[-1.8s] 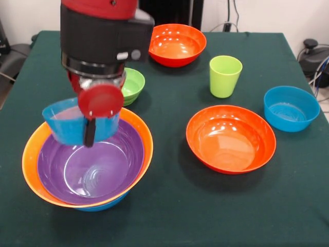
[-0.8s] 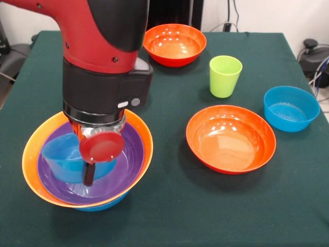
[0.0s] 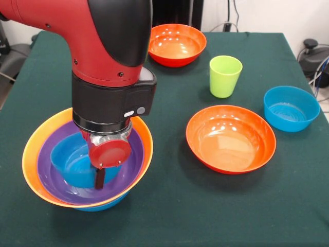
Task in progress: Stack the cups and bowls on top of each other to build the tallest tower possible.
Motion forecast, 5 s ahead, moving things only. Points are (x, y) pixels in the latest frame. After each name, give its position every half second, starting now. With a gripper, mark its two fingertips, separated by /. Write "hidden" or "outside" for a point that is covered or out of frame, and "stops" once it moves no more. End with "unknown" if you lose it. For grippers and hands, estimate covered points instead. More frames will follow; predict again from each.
small blue bowl: (87, 159) (90, 167) stops
gripper: (96, 184)/(94, 179) (99, 191)/(93, 173) (99, 190)/(93, 172) (122, 166)/(113, 149) (179, 138)/(164, 122) (208, 126)/(192, 111) (203, 119)/(190, 104) (194, 116)/(183, 103) (187, 114)/(178, 102) (187, 108)/(179, 97) (203, 109)/(193, 98)

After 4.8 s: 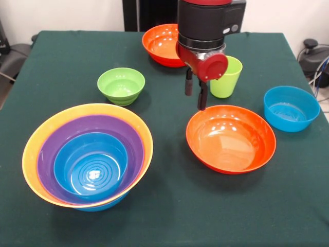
shallow orange bowl: (231, 139) (231, 139) (231, 139) (231, 139) (231, 139) (231, 139) (231, 139) (221, 132) (211, 126) (206, 123) (206, 122)
gripper: (197, 107)/(188, 96) (206, 111)/(196, 101) (206, 121)/(196, 111) (214, 132)/(203, 122) (212, 130)/(211, 129) (213, 129)/(213, 129) (216, 128)/(205, 118) (209, 127)/(199, 117) (196, 122)/(186, 112) (192, 116)/(183, 107) (189, 110)/(179, 101)

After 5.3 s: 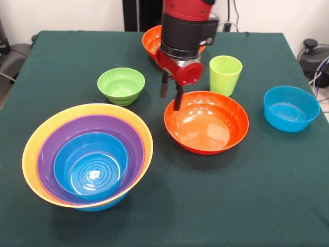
small green bowl: (121, 86) (118, 85) (115, 82) stops
gripper: (174, 108)/(165, 99) (144, 107)/(137, 97) (147, 110)/(139, 100) (156, 112)/(148, 102) (161, 108)/(151, 99) (161, 108)/(151, 99) (167, 109)/(156, 100) (174, 104)/(162, 96) (176, 104)/(164, 95) (178, 105)/(167, 97) (184, 107)/(173, 99)

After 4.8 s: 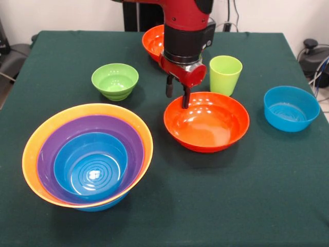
shallow orange bowl: (207, 122) (199, 117) (200, 116) (203, 121) (196, 121) (184, 109) (181, 92) (186, 76) (198, 72) (195, 86) (161, 100)
gripper: (182, 107)/(171, 98) (180, 105)/(178, 103) (179, 105)/(177, 104) (178, 105)/(176, 104) (170, 96)/(170, 96) (155, 79)/(155, 79) (150, 61)/(150, 61) (158, 36)/(158, 36) (174, 31)/(174, 31) (161, 47)/(161, 47) (133, 58)/(133, 58)

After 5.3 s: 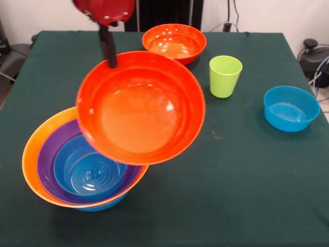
shallow orange bowl: (140, 108) (100, 133) (90, 153) (91, 158) (89, 159) (88, 159) (88, 159) (87, 151) (86, 144) (92, 143) (98, 142)
gripper: (110, 65)/(110, 65) (70, 87)/(70, 87) (63, 115)/(63, 115) (73, 125)/(73, 125) (73, 129)/(73, 129) (70, 130)/(70, 130) (68, 128)/(68, 128) (55, 116)/(55, 116) (52, 108)/(52, 108) (59, 108)/(59, 108) (65, 108)/(65, 108)

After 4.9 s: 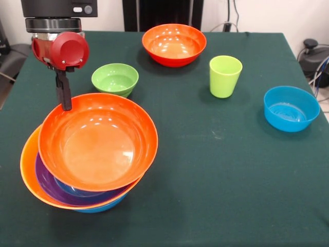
shallow orange bowl: (98, 142) (99, 142) (98, 143) (89, 153) (83, 156) stops
gripper: (65, 108)/(65, 108) (65, 108)/(65, 108) (64, 109)/(64, 109) (55, 118)/(55, 118) (57, 123)/(51, 118) (67, 117)/(58, 109) (69, 116)/(60, 108) (84, 116)/(73, 108) (107, 111)/(95, 103) (125, 95)/(113, 86) (155, 83)/(141, 74)

